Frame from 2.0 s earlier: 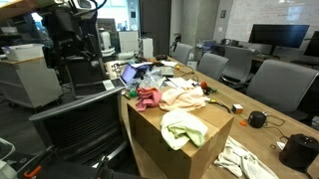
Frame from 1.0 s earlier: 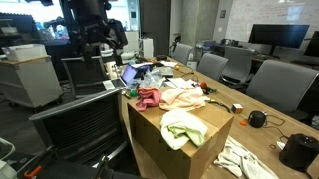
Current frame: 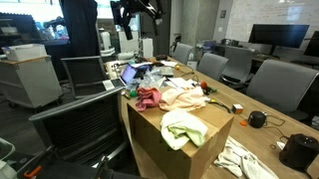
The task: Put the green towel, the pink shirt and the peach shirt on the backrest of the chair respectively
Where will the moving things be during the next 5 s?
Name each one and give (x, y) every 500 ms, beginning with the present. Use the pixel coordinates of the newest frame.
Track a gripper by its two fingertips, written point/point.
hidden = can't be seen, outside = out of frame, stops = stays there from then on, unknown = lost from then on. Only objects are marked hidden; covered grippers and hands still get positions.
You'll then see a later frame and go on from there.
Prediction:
gripper: (158, 35)/(132, 40) (175, 40)/(150, 44) (179, 57)/(157, 56) (182, 79)/(162, 73) (184, 91)/(166, 84) (189, 105)/(172, 96) (188, 113)/(172, 103) (184, 113)/(170, 102) (184, 120)/(170, 109) (186, 131)/(172, 119) (187, 135)/(174, 122)

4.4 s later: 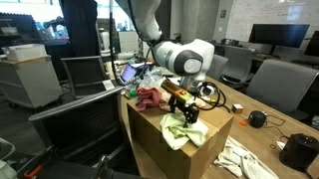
light green towel: (183, 129) (183, 131) (182, 132) (181, 132) (173, 122) (163, 111) (154, 100) (139, 83) (125, 68) (114, 66) (103, 63)
gripper: (186, 128)/(172, 117) (187, 135)/(174, 122) (185, 134)/(175, 124) (178, 129)/(175, 126) (173, 121)/(171, 120) (164, 106)/(163, 105) (155, 85)/(153, 85) (140, 61)/(138, 61) (122, 50)/(121, 51) (110, 47)/(109, 48) (99, 44)/(97, 45)

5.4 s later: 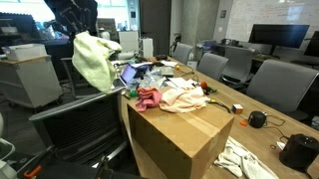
light green towel: (94, 61) (88, 61) (80, 62) (73, 65) (70, 66) (69, 62) (69, 60) (79, 86) (88, 108) (89, 112) (89, 112)
gripper: (91, 42)/(89, 44) (82, 42)/(80, 43) (77, 44)/(75, 45) (71, 48)/(69, 49) (68, 49)/(66, 49) (67, 44)/(65, 44) (67, 43)/(65, 44) (71, 42)/(60, 46) (76, 39)/(55, 46) (104, 41)/(81, 49) (123, 44)/(102, 52)

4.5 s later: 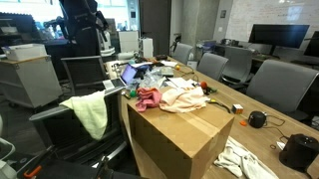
gripper: (105, 41)/(83, 49) (124, 43)/(103, 52) (134, 41)/(114, 50) (142, 44)/(123, 52) (147, 47)/(129, 54) (161, 56)/(143, 62) (163, 63)/(147, 67) (154, 70)/(139, 70) (153, 79)/(138, 78) (156, 81)/(140, 81) (155, 84)/(139, 85)

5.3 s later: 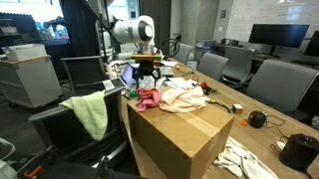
pink shirt: (148, 98) (148, 99) (148, 99) (148, 100) (148, 99) (148, 96) (146, 88) (143, 77) (140, 68) (128, 66) (120, 65)
gripper: (155, 87)/(139, 87) (154, 91)/(139, 91) (154, 91)/(138, 91) (152, 97)/(141, 96) (150, 102)/(148, 101) (152, 93)/(151, 93) (151, 75)/(150, 75) (146, 63)/(144, 63) (134, 52)/(132, 53) (122, 50)/(121, 50) (114, 49)/(112, 50)

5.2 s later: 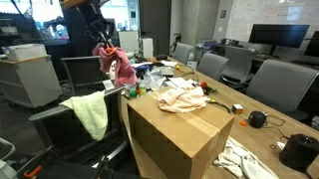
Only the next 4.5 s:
pink shirt: (117, 64) (110, 63) (103, 63) (98, 64) (95, 64) (93, 64) (98, 79) (103, 96) (104, 99) (104, 99)
gripper: (112, 49)/(110, 49) (106, 48)/(104, 49) (99, 48)/(98, 49) (95, 49)/(94, 49) (92, 49)/(90, 50) (91, 49)/(90, 50) (95, 47)/(85, 51) (102, 43)/(85, 51) (129, 43)/(110, 51) (144, 46)/(124, 51)

